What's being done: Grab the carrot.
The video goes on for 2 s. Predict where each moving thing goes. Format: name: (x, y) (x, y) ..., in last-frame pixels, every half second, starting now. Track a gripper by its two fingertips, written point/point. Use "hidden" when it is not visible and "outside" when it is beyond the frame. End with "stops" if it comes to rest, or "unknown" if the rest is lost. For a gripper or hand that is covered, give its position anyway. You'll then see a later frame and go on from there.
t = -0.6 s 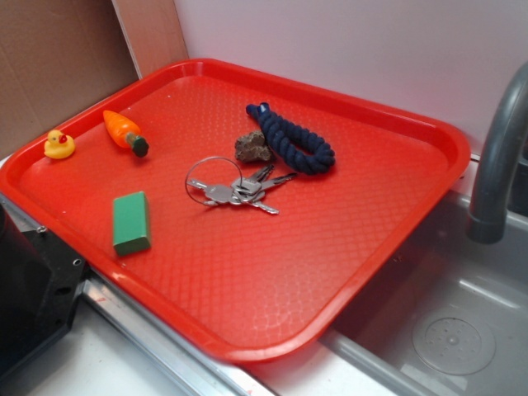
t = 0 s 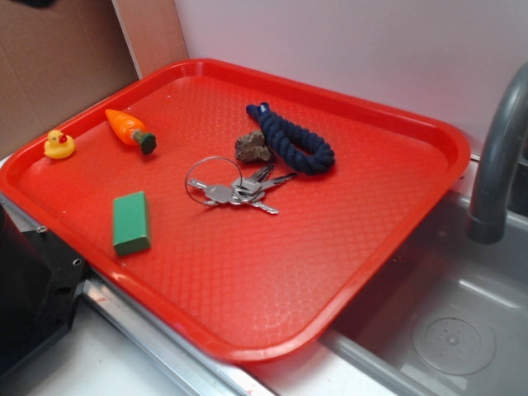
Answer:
robot's right gripper: (4, 1)/(50, 9) (34, 63)/(89, 51) (92, 108)/(142, 91) (117, 141)/(168, 128) (123, 133)/(161, 131)

